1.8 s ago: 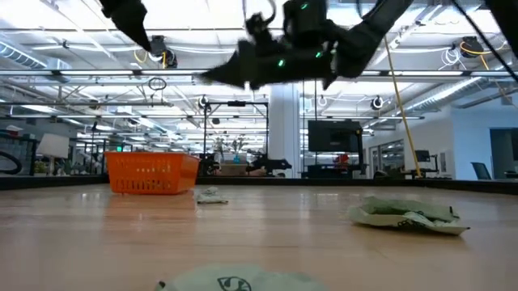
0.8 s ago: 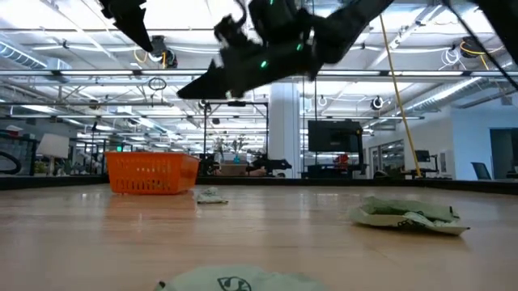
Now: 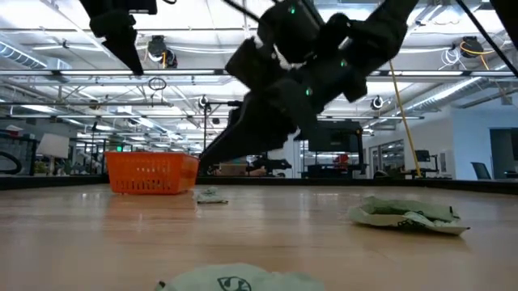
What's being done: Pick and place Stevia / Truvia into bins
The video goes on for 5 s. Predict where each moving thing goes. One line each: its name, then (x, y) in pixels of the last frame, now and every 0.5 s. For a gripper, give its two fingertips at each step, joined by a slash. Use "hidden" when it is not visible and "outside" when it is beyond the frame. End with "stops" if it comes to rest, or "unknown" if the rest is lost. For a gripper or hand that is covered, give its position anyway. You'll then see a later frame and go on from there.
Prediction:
pale green sweetener packet: (211, 196) (206, 195) (198, 150) (191, 124) hidden hidden hidden hidden hidden hidden hidden
green sweetener packet: (406, 209) (406, 209) (406, 209) (406, 209) (406, 209) (406, 209) (406, 209) (406, 209) (406, 209) (406, 209) (387, 212)
robot's left gripper: (143, 75)/(143, 76) (159, 68)/(159, 69) (158, 69)/(159, 69) (159, 68)/(160, 69) stops
robot's right gripper: (201, 151)/(198, 152) (204, 210)/(204, 205) (188, 152)/(189, 152) (193, 85)/(193, 85) (165, 136)/(166, 137) (164, 140)/(167, 141) (173, 71)/(174, 75) (329, 75)/(319, 86) (383, 113)/(358, 136) (412, 180)/(387, 196) (385, 210)/(374, 211)

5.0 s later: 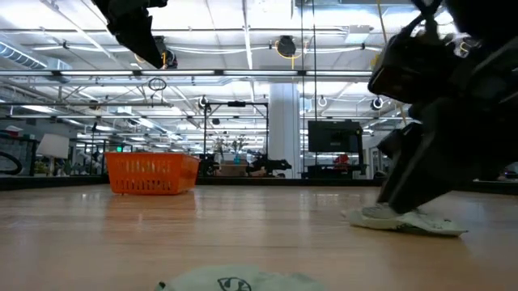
green sweetener packet: (387, 212) (275, 138) (190, 120) hidden hidden hidden hidden hidden hidden hidden hidden
pale green sweetener packet: (406, 223) (406, 223) (406, 223) (406, 223) (406, 223) (406, 223) (406, 223) (354, 180) (252, 97) (181, 129) hidden
robot's left gripper: (162, 68)/(163, 67) (164, 67)/(164, 66) (165, 66)/(165, 66) (164, 66)/(165, 66) (164, 66)/(165, 66) (148, 99)/(148, 99) (164, 102)/(164, 101) (169, 96)/(168, 95) (170, 95)/(169, 93) (179, 58)/(183, 59) (175, 62)/(178, 63)
robot's right gripper: (385, 210)/(374, 211) (274, 139)/(275, 139) (196, 116)/(196, 117) (167, 142)/(170, 141) (169, 87)/(173, 86) (289, 53)/(273, 72) (404, 203)/(380, 204) (391, 234)/(384, 232) (246, 94)/(246, 94) (183, 136)/(184, 136) (163, 146)/(167, 145)

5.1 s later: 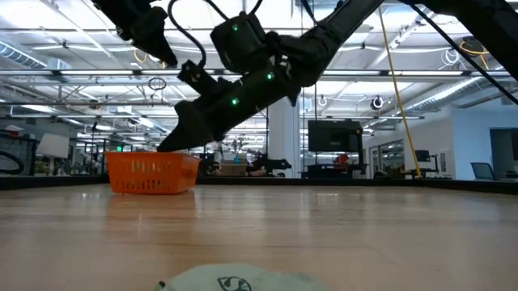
pale green packet with leaf logo: (240, 283) (240, 283) (237, 282) (224, 279) (214, 197) (182, 132) (173, 80) (179, 104) hidden hidden hidden
robot's left gripper: (174, 63)/(177, 64) (174, 76)/(175, 75) (165, 86)/(164, 85) (179, 70)/(179, 67) (179, 70)/(179, 67) (176, 73)/(176, 69) (177, 71)/(178, 67) (164, 40)/(167, 39) (161, 39)/(163, 37) (101, 34)/(99, 28) (110, 19)/(105, 11)
robot's right gripper: (160, 144)/(165, 143) (149, 69)/(154, 73) (248, 35)/(212, 63) (299, 105)/(175, 140) outside/(212, 269) (165, 216)/(163, 215) (166, 82)/(166, 82) (169, 118)/(170, 119) (169, 111)/(173, 114) (281, 16)/(280, 26) (367, 7)/(360, 21)

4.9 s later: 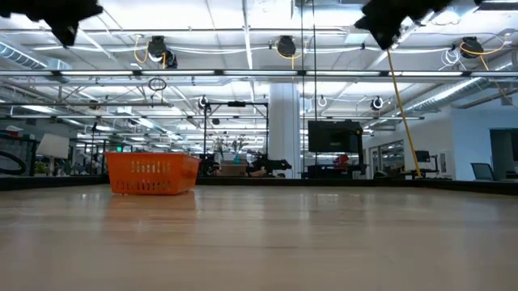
robot's left gripper: (102, 9)/(97, 0) (120, 31)/(115, 24) (125, 34)/(121, 26) (128, 72)/(125, 66) (128, 80)/(124, 74) stops
robot's right gripper: (359, 3)/(353, 16) (407, 38)/(395, 52) (429, 32)/(414, 45) (409, 69)/(400, 80) (409, 74)/(400, 85) stops

